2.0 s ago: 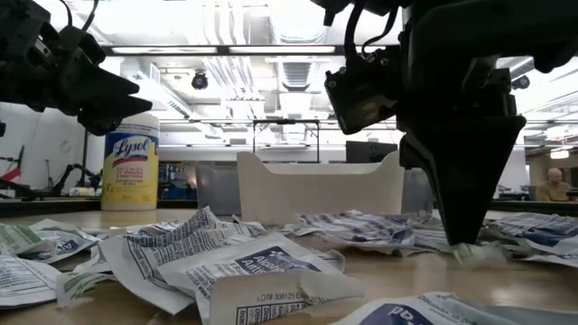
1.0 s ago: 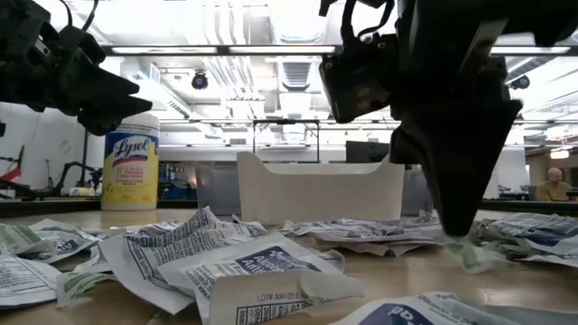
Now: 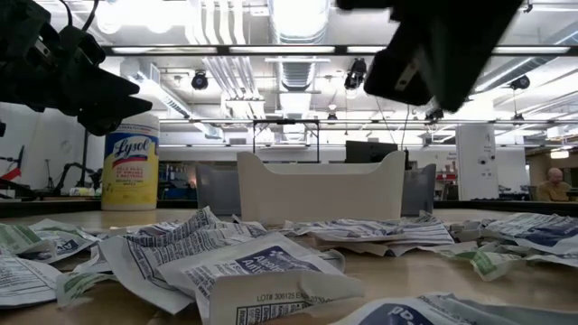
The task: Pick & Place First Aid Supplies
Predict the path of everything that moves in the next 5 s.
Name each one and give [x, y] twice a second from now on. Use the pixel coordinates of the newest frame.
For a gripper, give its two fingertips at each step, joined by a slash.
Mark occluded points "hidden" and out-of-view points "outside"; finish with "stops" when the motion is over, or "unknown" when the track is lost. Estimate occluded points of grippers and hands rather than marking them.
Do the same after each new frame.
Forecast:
green and white packet: [480, 261] [480, 261] [479, 261] [476, 261] [468, 262] [477, 262] [480, 262] [480, 262] [480, 262] [485, 258] [502, 249]
blue and white antiseptic packet: [540, 232] [540, 232] [540, 232] [542, 232] [544, 232] [544, 232] [544, 232] [544, 232] [544, 232] [544, 232] [553, 231]
robot's left gripper: [148, 123]/[138, 110] [148, 125]/[138, 112] [148, 126]/[138, 113] [148, 129]/[138, 117] [148, 134]/[138, 123] [147, 138]/[137, 127] stops
robot's right gripper: [459, 103]/[458, 104] [490, 194]/[459, 206] [489, 206]/[460, 216] [498, 264]/[473, 265] [476, 252]/[458, 254] [490, 242]/[467, 246] [488, 233]/[465, 235] [467, 238]/[446, 240] [481, 267]/[460, 266] [471, 278]/[465, 278] [473, 263]/[473, 263]

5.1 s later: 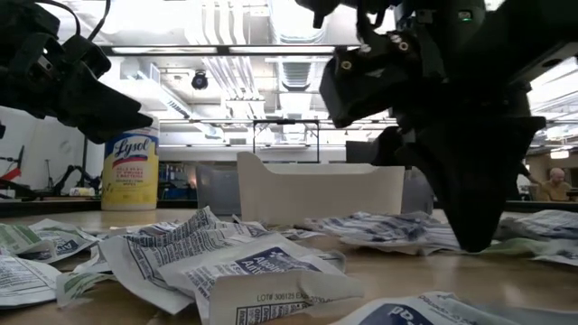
green and white packet: [506, 247] [499, 239] [499, 253] [499, 253] [498, 253] [493, 254] [470, 252] [465, 246] [498, 214] [408, 118] [343, 70]
blue and white antiseptic packet: [555, 230] [558, 232] [558, 232] [558, 232] [558, 232] [558, 232] [558, 232] [560, 231] [570, 228] [571, 233] [571, 233]
robot's right gripper: [474, 249]/[474, 249] [465, 213]/[465, 214] [432, 144]/[432, 144] [503, 153]/[493, 156] [506, 172]/[457, 180] [502, 244]/[452, 245] [479, 262]/[453, 261] [474, 256]/[473, 256] [508, 210]/[507, 210] [349, 100]/[349, 100] [339, 66]/[339, 66]

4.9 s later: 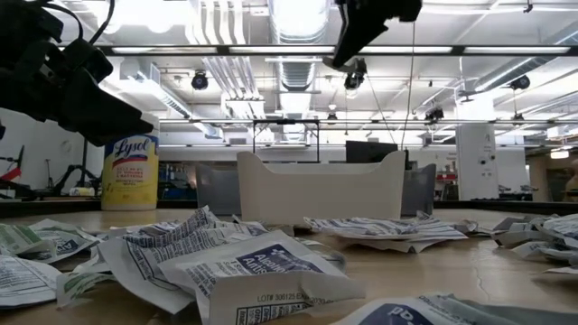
green and white packet: [341, 66] [357, 97] [368, 127] [371, 153] hidden hidden hidden hidden hidden hidden hidden
robot's left gripper: [147, 145]/[137, 136] [147, 145]/[137, 136] [147, 145]/[137, 136] [148, 145]/[138, 136] [148, 145]/[138, 136] [150, 145]/[142, 136] [150, 145]/[142, 136] [150, 145]/[142, 137] [150, 145]/[142, 137] [156, 130]/[148, 120] [158, 75]/[144, 52]
robot's right gripper: [337, 65]/[337, 65] [356, 102]/[356, 102] [368, 136]/[368, 136] [369, 152]/[369, 152] [380, 187]/[380, 187] [377, 194]/[377, 194] [375, 192]/[373, 192] [352, 147]/[351, 148] [349, 97]/[349, 97] [376, 29]/[376, 29] outside

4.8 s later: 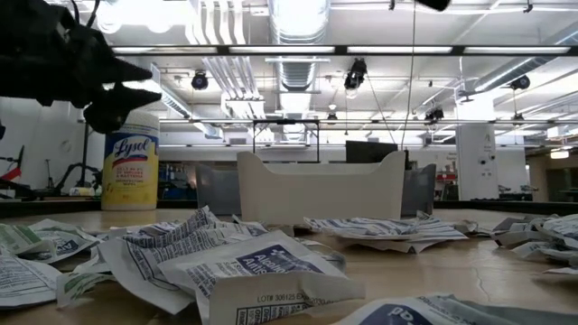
robot's left gripper: [161, 110]/[153, 92] [166, 45]/[153, 20] [188, 51]/[180, 23] [169, 42]/[162, 4] [90, 52]/outside [64, 83]/[46, 27] [82, 85]/[67, 34] [77, 108]/[63, 63] [61, 193]/[11, 184] [62, 224]/[1, 226] [75, 201]/[14, 196]
robot's right gripper: outside outside [516, 6]/[516, 6] [526, 18]/[526, 18] [530, 32]/[530, 32] [500, 58]/[500, 58] [496, 61]/[496, 61] [496, 67]/[496, 67] stops

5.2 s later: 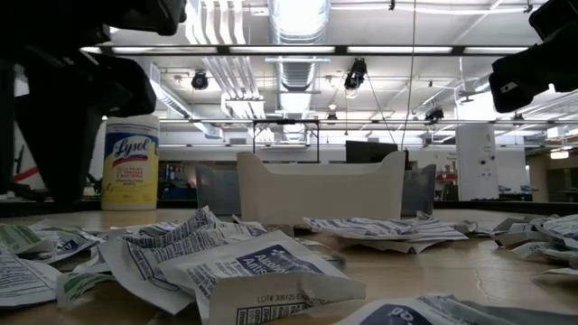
robot's left gripper: [64, 205]/outside [61, 230]/outside [55, 233]/outside [49, 231]/[5, 235] [37, 229]/outside [36, 238]/outside [36, 242]/outside [29, 244]/outside [29, 227]/[17, 228] [29, 225]/[25, 225] [39, 221]/[2, 222]

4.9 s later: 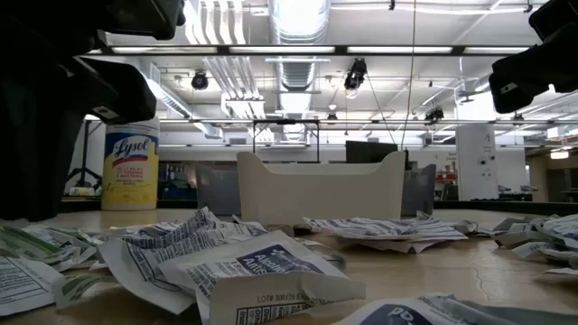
green and white packet: [22, 245] [22, 245] [22, 245] [23, 248] [21, 247] [20, 246] [19, 246] [21, 247] [27, 238] [64, 167] [215, 60]
robot's left gripper: [40, 218]/[22, 219] [26, 225]/outside [82, 206]/[41, 205] [40, 248]/outside [44, 221]/outside [37, 241]/outside [28, 248]/[5, 252] [15, 250]/[14, 251] [20, 237]/[20, 237] [26, 170]/[26, 170] [248, 40]/[248, 40]

